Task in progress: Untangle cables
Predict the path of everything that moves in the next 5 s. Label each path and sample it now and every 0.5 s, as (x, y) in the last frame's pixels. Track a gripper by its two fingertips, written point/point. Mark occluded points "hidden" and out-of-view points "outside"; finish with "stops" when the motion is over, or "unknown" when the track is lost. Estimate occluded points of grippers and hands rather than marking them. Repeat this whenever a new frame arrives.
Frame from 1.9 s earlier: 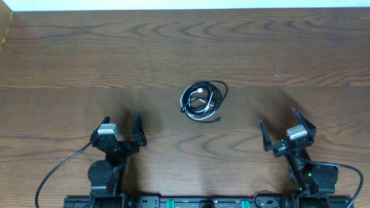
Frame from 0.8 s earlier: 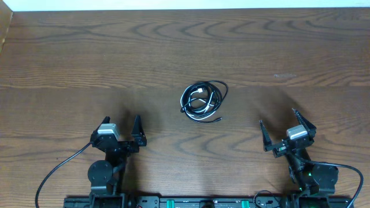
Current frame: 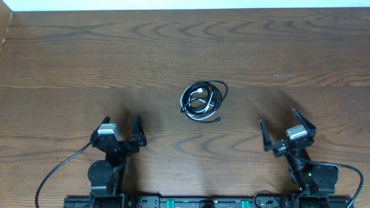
robot's left gripper: (110, 118)/(138, 117) (110, 118)/(138, 117) (120, 119)/(147, 120) (120, 99)/(149, 100) (145, 79)/(175, 86) (163, 80)/(187, 84) (177, 95)/(193, 89) (181, 100)/(190, 94) (183, 92)/(197, 97) (190, 93)/(200, 102) (191, 100)/(197, 105)
robot's right gripper: (261, 124)/(292, 112) (261, 123)/(292, 111) (258, 125)/(288, 112) (260, 113)/(290, 97) (257, 98)/(282, 86) (252, 95)/(274, 83) (258, 88)/(282, 84) stops

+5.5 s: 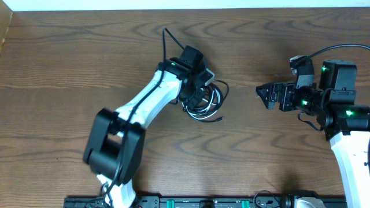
white cable: (202, 103) (190, 106) (199, 100) (205, 97) (201, 100) (199, 103) (199, 103) (204, 103) (215, 102) (214, 103) (176, 110)
black cable bundle: (206, 100) (199, 95) (200, 91) (200, 90) (199, 93) (198, 94) (198, 95) (200, 97) (207, 102) (219, 105) (193, 109)
robot's left gripper: (195, 98)/(195, 99) (196, 73)/(197, 73) (198, 60)/(199, 60) (200, 64)/(201, 64) (201, 67)/(202, 67) (201, 67)/(202, 67) (201, 67)/(202, 67) (201, 67)/(202, 67) (199, 69)/(201, 70) (181, 76)/(183, 76) (162, 78)/(173, 78)
robot's right gripper: (257, 89)/(282, 86) (257, 87)/(282, 85) (246, 90)/(270, 84) (228, 90)/(248, 83) (211, 94)/(223, 86) (207, 97)/(216, 89) (207, 95)/(216, 86) (204, 101)/(208, 97) (220, 82)/(220, 82) (259, 72)/(259, 72) (270, 76)/(270, 76)

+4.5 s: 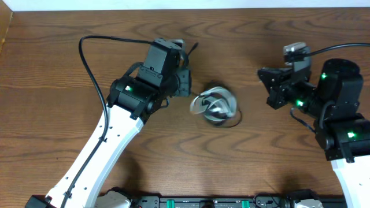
white cable: (214, 103) (176, 110) (174, 113) (172, 115) (171, 117) (171, 117) (171, 117) (175, 89) (181, 85) (187, 89) (184, 88)
black cable bundle: (219, 105) (193, 109) (193, 109) (193, 110) (193, 110) (193, 110) (193, 110) (184, 89) (185, 90) (189, 98) (188, 99)
robot's left gripper: (181, 76)/(183, 76) (162, 78)/(173, 78) (154, 94)/(180, 94) (160, 105)/(172, 104) (156, 106)/(165, 103) (155, 104)/(163, 102) (161, 102)/(162, 101) (162, 70)/(164, 70) (182, 60)/(183, 60) (187, 57)/(188, 57) (185, 54)/(186, 54)
robot's right gripper: (259, 72)/(259, 72) (270, 76)/(270, 76) (262, 80)/(270, 80) (261, 80)/(271, 80) (260, 82)/(271, 81) (260, 82)/(271, 81) (260, 82)/(271, 82) (253, 84)/(264, 83) (238, 82)/(249, 79) (210, 90)/(218, 87) (199, 95)/(206, 93)

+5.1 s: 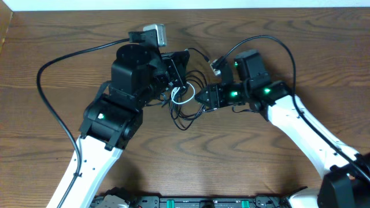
white cable: (183, 88) (183, 83) (189, 86) (200, 92) (210, 98) (217, 99) (199, 113) (195, 91) (193, 57) (199, 55) (200, 53)
black cable bundle: (188, 99) (192, 99) (198, 99) (215, 102) (232, 104) (232, 103) (220, 102) (208, 91) (193, 78) (188, 91) (190, 101)
robot's left gripper: (186, 53)/(187, 53) (187, 51)/(188, 51) (172, 54)/(173, 54) (152, 83)/(154, 83) (155, 100)/(156, 99) (156, 105)/(157, 105) (154, 103)/(155, 103) (174, 55)/(176, 55) (186, 14)/(187, 14) outside outside
robot's right gripper: (196, 98)/(203, 97) (182, 98)/(188, 97) (199, 96)/(199, 96) (231, 80)/(231, 80) (257, 72)/(257, 72) (282, 58)/(282, 58) (309, 61)/(309, 61) (282, 66)/(285, 67) (262, 64)/(267, 64) (235, 70)/(243, 68) (230, 71)/(238, 68)

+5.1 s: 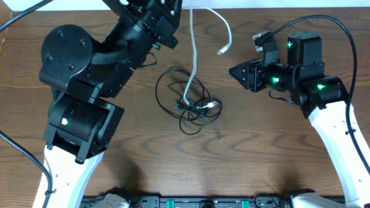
white cable: (200, 52) (173, 60) (160, 58) (144, 50) (144, 56) (146, 51) (166, 37) (187, 28) (193, 46) (185, 49) (178, 58)
black cable bundle: (191, 103) (181, 106) (177, 106) (175, 103) (175, 103) (175, 103) (184, 98) (196, 95) (208, 106) (205, 110) (204, 115)
robot's left gripper: outside outside outside outside outside outside outside outside (134, 34)/(135, 33) (142, 45)/(143, 45) (143, 53)/(145, 52)
robot's right gripper: (230, 71)/(238, 68) (231, 71)/(239, 68) (210, 75)/(219, 68) (165, 91)/(170, 78) (144, 95)/(148, 80) (146, 76)/(146, 76) (172, 49)/(172, 49) (208, 48)/(208, 48) (224, 47)/(224, 47) (210, 46)/(210, 46) (188, 57)/(188, 57)

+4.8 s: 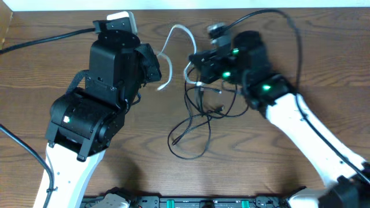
white cable: (179, 57) (176, 59) (169, 58) (171, 57) (185, 56) (170, 62) (169, 64) (166, 72) (167, 74) (178, 66) (197, 51)
robot's left gripper: (142, 49)/(144, 49) (146, 53)/(148, 52) (146, 53)/(148, 52) (147, 55)/(148, 54) (147, 55)/(149, 55) (149, 56)/(150, 55) (149, 56)/(150, 55) (149, 54)/(150, 54) (149, 54)/(150, 54) (153, 55)/(155, 54) (176, 44)/(177, 44)
robot's right gripper: (190, 59)/(190, 59) (183, 50)/(183, 50) (168, 59)/(168, 59) (184, 21)/(184, 21) (211, 39)/(211, 39) (179, 44)/(179, 44) (174, 36)/(174, 36) (169, 63)/(169, 63) (170, 53)/(170, 53) (191, 46)/(191, 46) (231, 30)/(231, 30)

